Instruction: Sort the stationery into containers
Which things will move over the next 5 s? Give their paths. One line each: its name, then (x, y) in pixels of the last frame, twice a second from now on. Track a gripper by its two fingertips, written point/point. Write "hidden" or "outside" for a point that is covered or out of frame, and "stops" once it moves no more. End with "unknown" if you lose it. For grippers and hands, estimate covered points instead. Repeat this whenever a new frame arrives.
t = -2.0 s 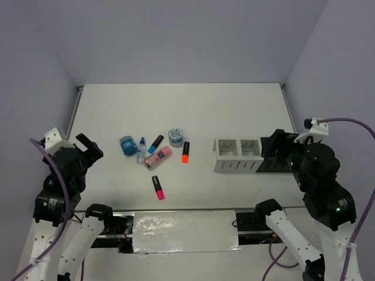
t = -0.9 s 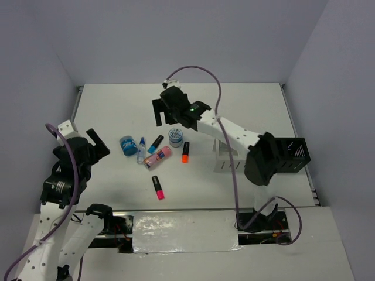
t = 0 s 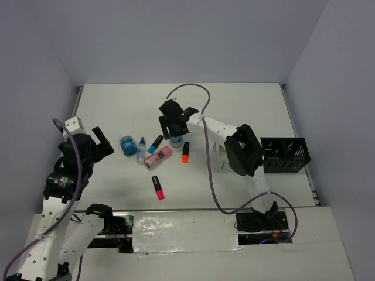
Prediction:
blue jar with patterned lid: (176, 137) (179, 125) (211, 126) (227, 138) (228, 146) (228, 148) stops
blue jar with patterned lid: (128, 146) (128, 146) (128, 146) (128, 146) (128, 146) (128, 146) (128, 146) (128, 146) (128, 146) (125, 146) (155, 143)
robot's left gripper: (87, 151)/(108, 141) (87, 151)/(109, 141) (88, 151)/(110, 141) (90, 150)/(111, 141) (91, 150)/(112, 141) (91, 149)/(112, 140) (92, 150)/(114, 141) (113, 150)/(131, 140) (120, 154)/(136, 144) (119, 153)/(132, 145) (154, 139)/(167, 144)
robot's right gripper: (169, 136)/(184, 132) (172, 135)/(185, 131) (208, 121)/(224, 120) (222, 137)/(238, 136) (223, 142)/(239, 142) (224, 143)/(240, 143) (221, 140)/(242, 139) (216, 141)/(237, 139) (214, 149)/(234, 146) (208, 150)/(227, 146) (204, 136)/(220, 136)

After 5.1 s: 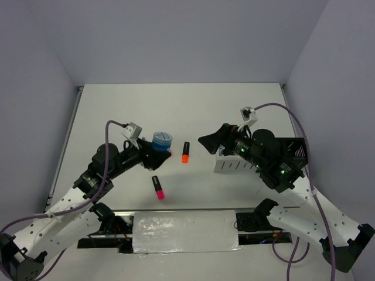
blue jar with patterned lid: (162, 142) (172, 153) (185, 155) (222, 135) (229, 141) (229, 146) stops
robot's left gripper: (160, 145)/(171, 152) (176, 156)/(183, 169) (177, 157)/(184, 171) (131, 132)/(154, 133) (112, 146)/(136, 147) (116, 147)/(140, 149) (124, 150)/(146, 151) (142, 152)/(163, 155) (142, 151)/(162, 153) (146, 156)/(162, 158) (148, 161)/(161, 162)
robot's right gripper: (199, 137)/(213, 137) (172, 154)/(187, 149) (171, 155)/(182, 150) (221, 124)/(237, 125) (224, 133)/(240, 133) (224, 139)/(239, 138) (219, 141)/(238, 140) (218, 135)/(239, 133) (216, 140)/(236, 137) (213, 144)/(233, 139) (212, 145)/(231, 140)

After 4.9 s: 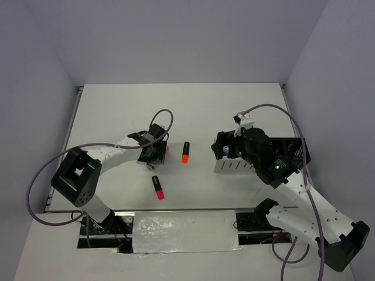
pink-capped tube: (158, 157) (163, 158) (171, 156) (190, 141) (199, 145) (239, 130) hidden hidden (250, 149) stops
orange highlighter: (186, 152) (186, 152) (186, 152) (186, 152) (186, 152) (186, 152) (186, 152) (186, 152) (186, 152) (185, 153) (180, 162)
robot's left gripper: (147, 160)/(161, 162) (152, 161)/(165, 164) (161, 158)/(173, 161) (182, 147)/(191, 153) (182, 149)/(195, 158) (153, 146)/(174, 148) (155, 151)/(175, 154) (154, 158)/(175, 159) (170, 155)/(189, 158) (182, 155)/(190, 157) (174, 163)/(181, 165)
robot's right gripper: (212, 145)/(231, 140) (211, 146)/(230, 141) (210, 141)/(228, 139) (193, 140)/(208, 140) (190, 138)/(198, 137) (248, 120)/(260, 123) (257, 130)/(268, 134) (247, 135)/(266, 142) (241, 128)/(262, 135) (238, 134)/(260, 137) (219, 135)/(235, 137)

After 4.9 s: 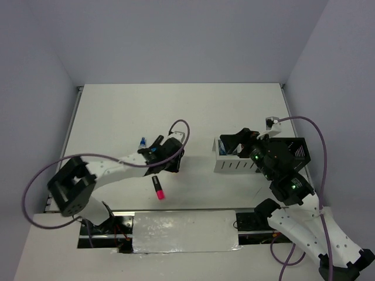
orange highlighter: (179, 162) (191, 158) (201, 152) hidden hidden hidden hidden hidden hidden hidden hidden
pink highlighter: (158, 187) (158, 187) (158, 187) (158, 187) (158, 187) (158, 187) (158, 187) (158, 187) (168, 190) (174, 176) (191, 164)
robot's left gripper: (173, 164)/(179, 165) (189, 157)/(194, 161) (181, 154)/(195, 165) (156, 151)/(176, 156) (149, 163)/(170, 165) (143, 175)/(164, 174) (144, 188)/(162, 183) (153, 187)/(165, 184) (165, 188)/(171, 187) (173, 173)/(178, 175) (178, 171)/(183, 174)
robot's right gripper: (221, 134)/(237, 136) (189, 145)/(203, 147) (197, 141)/(199, 141) (281, 127)/(284, 129) (286, 136)/(289, 139) (269, 131)/(286, 145) (240, 124)/(260, 131) (233, 129)/(253, 133) (216, 132)/(234, 132) (185, 157)/(198, 153) (173, 164)/(180, 162)

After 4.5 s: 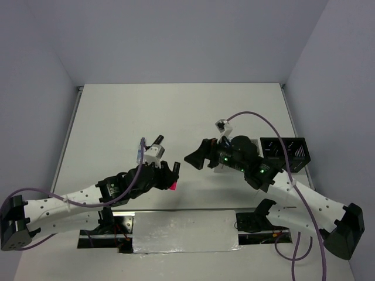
pink highlighter: (175, 176) (191, 164) (207, 153) hidden hidden hidden hidden hidden hidden hidden hidden
blue highlighter: (156, 144) (156, 144) (156, 144) hidden hidden hidden (156, 144) (156, 144) (158, 145) (178, 148) (187, 150)
robot's left gripper: (173, 173)/(178, 175) (178, 171)/(183, 174) (163, 163)/(182, 168) (146, 158)/(167, 157) (150, 155)/(170, 155) (151, 151)/(171, 152) (156, 140)/(173, 143) (150, 143)/(166, 145) (154, 147)/(161, 148) (177, 159)/(183, 161) (182, 156)/(188, 159)
robot's right gripper: (185, 157)/(198, 153) (174, 164)/(180, 162) (205, 139)/(207, 139) (291, 122)/(294, 124) (276, 130)/(285, 137) (267, 122)/(286, 136) (251, 122)/(271, 128) (246, 125)/(266, 128) (244, 126)/(263, 128) (219, 131)/(234, 131) (183, 145)/(198, 144)

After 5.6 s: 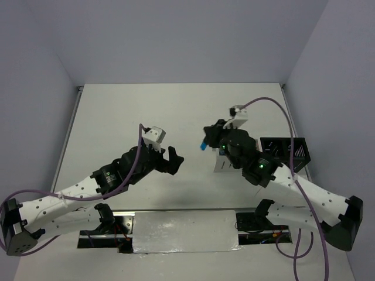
clear bottle with blue cap: hidden (141, 151) (141, 151) (141, 151) hidden (145, 151) (165, 151) (184, 150) (202, 145) (264, 125) hidden
robot's left gripper: (165, 150)/(183, 157) (128, 150)/(151, 147) (122, 152)/(143, 147) (129, 156)/(150, 152) (130, 160)/(149, 157) (139, 156)/(146, 155) (167, 147)/(173, 148) (182, 157)/(187, 161) (174, 145)/(188, 154) (142, 152)/(162, 156) (142, 160)/(161, 166)
robot's right gripper: (206, 126)/(209, 126) (285, 128)/(288, 130) (274, 131)/(291, 144) (271, 127)/(289, 140) (249, 124)/(269, 131) (242, 122)/(262, 126) (199, 137)/(212, 135) (172, 137)/(184, 135) (186, 130)/(190, 129) (295, 111)/(299, 114) (321, 130)/(324, 134)

